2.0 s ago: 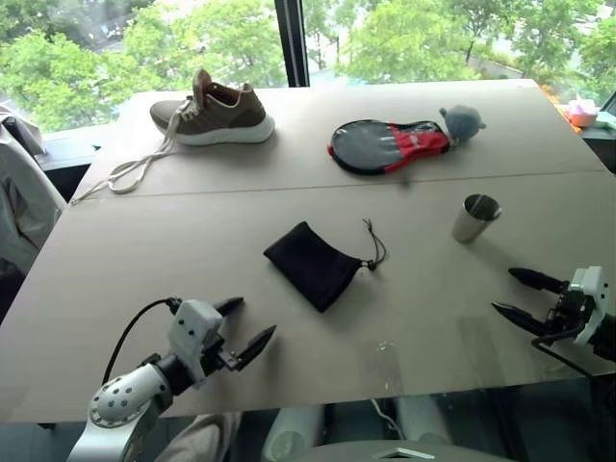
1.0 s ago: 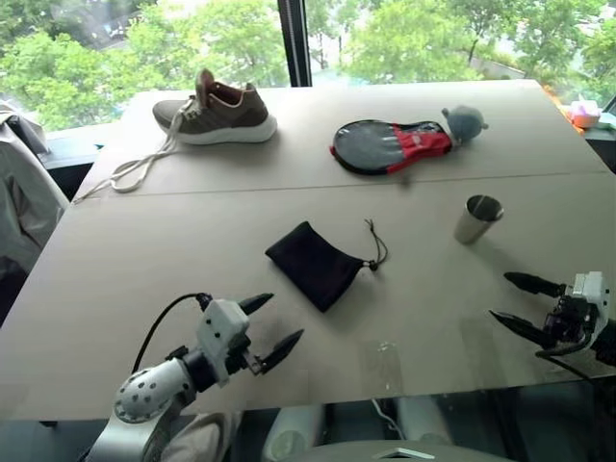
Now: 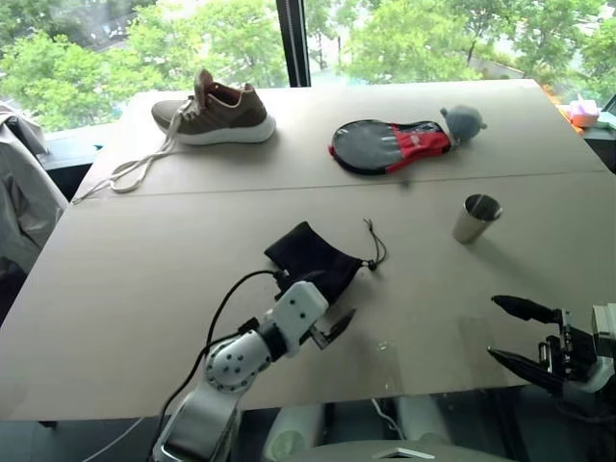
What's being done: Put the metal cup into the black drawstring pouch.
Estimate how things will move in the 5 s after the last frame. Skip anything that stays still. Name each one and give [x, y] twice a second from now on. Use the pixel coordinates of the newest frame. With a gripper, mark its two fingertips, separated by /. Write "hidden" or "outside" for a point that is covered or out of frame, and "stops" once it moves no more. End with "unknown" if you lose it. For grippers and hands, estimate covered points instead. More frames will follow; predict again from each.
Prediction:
black drawstring pouch: [314, 265] [312, 252] [310, 236] [311, 225] [328, 217] [339, 215] [346, 211] [347, 191] [330, 176] [331, 178] [345, 196]
metal cup: [476, 218] [476, 218] [476, 218] [476, 218] [476, 218] [480, 221] [459, 214] [377, 190] [364, 188] [356, 167] hidden
left gripper: [324, 271]/[356, 309] [311, 264]/[332, 287] [296, 259]/[304, 266] [291, 237]/[296, 241] [309, 211]/[313, 215] [320, 204]/[323, 208] [328, 200]/[331, 205] [340, 183]/[342, 188] [348, 186]/[351, 191] [360, 188]/[362, 194] [364, 185]/[366, 190]
right gripper: [491, 298]/[487, 348] [495, 297]/[488, 346] [493, 293]/[485, 341] [495, 233]/[473, 272] [482, 211]/[470, 254] [480, 218]/[474, 246] [463, 221]/[459, 229] [382, 200]/[378, 208] [365, 196]/[361, 203] [357, 182]/[353, 189] [361, 200]/[356, 209]

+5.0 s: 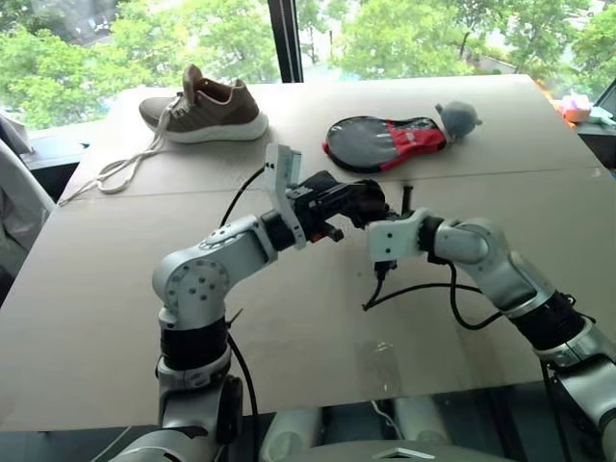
black drawstring pouch: [345, 196] [357, 181] [371, 219] [338, 197] [322, 202] [341, 234] [334, 248] [324, 244] [322, 243] [317, 243] [311, 243]
left gripper: [364, 185]/[366, 190] [372, 216]/[373, 220] [340, 200]/[343, 205] [308, 182]/[311, 187] [297, 179]/[300, 184] [313, 213]/[316, 220] [297, 255]/[305, 267] [248, 243]/[275, 270] [199, 289]/[218, 334] [168, 318]/[188, 371] [152, 311]/[176, 363]
right gripper: [361, 200]/[356, 209] [368, 189]/[363, 197] [365, 211]/[359, 223] [397, 201]/[382, 223] [432, 203]/[415, 222] [434, 203]/[416, 222] [413, 220]/[398, 242] [350, 243]/[340, 273] [276, 255]/[276, 287] [257, 289]/[257, 307] [252, 312]/[251, 319]

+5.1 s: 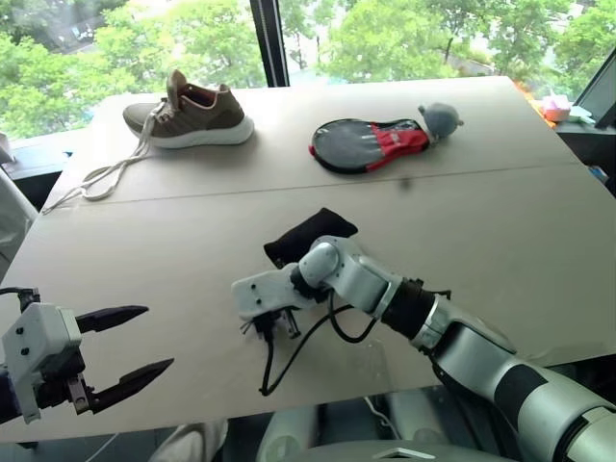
black drawstring pouch: [310, 243] [308, 244] [303, 230] [299, 214] [295, 197] [295, 200] [295, 202] [290, 206] [286, 209] [266, 211] [251, 217]
left gripper: [149, 308]/[174, 359] [156, 294]/[180, 342] [200, 247]/[225, 290] [249, 191]/[275, 226] [297, 134]/[326, 163] [294, 145]/[311, 161] [294, 152]/[299, 158] [284, 169]/[294, 175] [274, 181]/[292, 193] [244, 192]/[269, 216] [231, 260]/[250, 277]
right gripper: [251, 316]/[250, 320] [246, 281]/[245, 287] [248, 207]/[247, 212] [262, 142]/[261, 147] [275, 78]/[274, 83] [272, 78]/[271, 83] [271, 77]/[270, 82] outside outside [372, 19]/[369, 24] [354, 75]/[352, 80]

